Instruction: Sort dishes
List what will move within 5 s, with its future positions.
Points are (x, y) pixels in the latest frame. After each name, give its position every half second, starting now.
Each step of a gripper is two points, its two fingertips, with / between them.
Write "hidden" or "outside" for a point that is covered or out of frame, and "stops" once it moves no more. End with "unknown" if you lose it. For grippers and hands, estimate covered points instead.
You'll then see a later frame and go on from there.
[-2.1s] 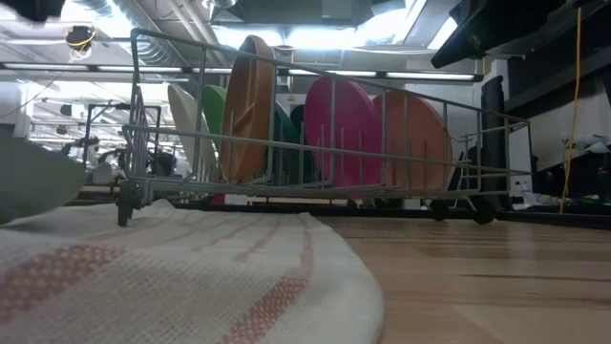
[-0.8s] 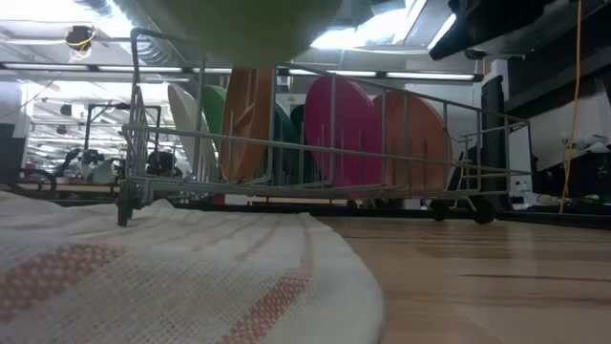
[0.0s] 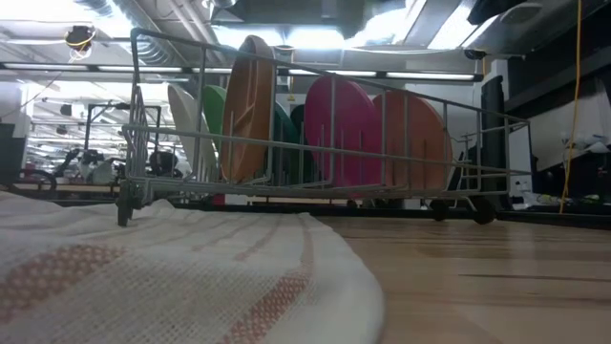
pale green plate: (344, 0) hidden (303, 17) (304, 40) (306, 68) (306, 81) (305, 82) (306, 93) (309, 102) (309, 93) (308, 102)
left gripper: outside outside outside outside (313, 9)/(323, 2) (314, 16)/(323, 8) (313, 22)/(322, 12) (310, 31)/(322, 15) (308, 35)/(323, 15) (310, 24)/(322, 9) (309, 40)/(317, 23)
right gripper: (473, 24)/(468, 18) (486, 27)/(482, 21) (495, 61)/(490, 56) (496, 69)/(491, 64) (495, 70)/(490, 65) (496, 74)/(491, 67) (496, 75)/(492, 68) stops

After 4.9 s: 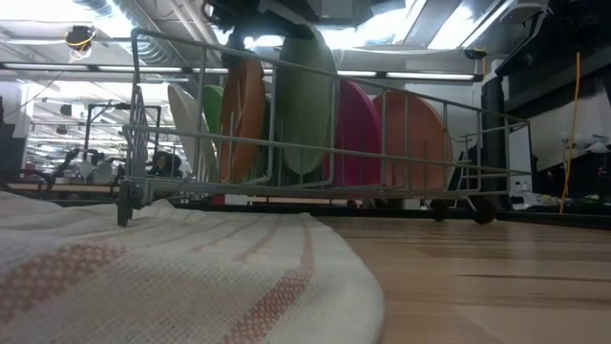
pale green plate: (307, 99) (305, 107) (302, 108) (303, 109) (301, 110) (294, 114) stops
orange divided plate: (243, 118) (243, 118) (243, 118) (243, 118) (239, 117) (231, 117) (229, 117) (229, 117) (229, 117) (229, 117) (233, 119)
left gripper: (310, 37)/(318, 20) (293, 44)/(303, 28) (274, 46)/(286, 33) (276, 40)/(286, 24) (281, 22)/(288, 5) outside outside outside (262, 11)/(270, 8) (267, 32)/(278, 25) (276, 53)/(287, 45)
right gripper: (499, 76)/(495, 71) (500, 77)/(496, 72) (501, 78)/(497, 72) (500, 77)/(497, 71) (500, 73)/(496, 67) (500, 65)/(496, 60) (495, 65)/(491, 59) (489, 69)/(484, 63) (485, 70)/(481, 63) (483, 67)/(479, 61) (482, 66)/(478, 60)

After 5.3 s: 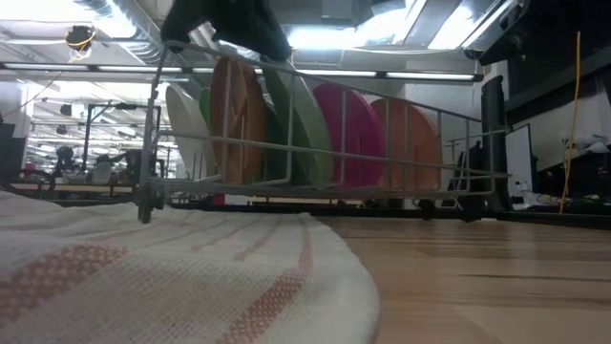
left gripper: (281, 61)/(291, 54) (283, 63)/(292, 56) (285, 64)/(293, 58) (286, 65)/(293, 59) outside outside (147, 42)/(149, 35) (150, 68)/(152, 62) (152, 87)/(154, 80) stops
right gripper: (482, 66)/(478, 60) (482, 66)/(478, 60) (482, 66)/(478, 60) (483, 61)/(479, 54) (489, 52)/(486, 46) (503, 54)/(500, 47) (520, 63)/(516, 56) (515, 80)/(512, 72) (507, 100)/(504, 92) (506, 118)/(503, 109) (506, 118)/(503, 109)

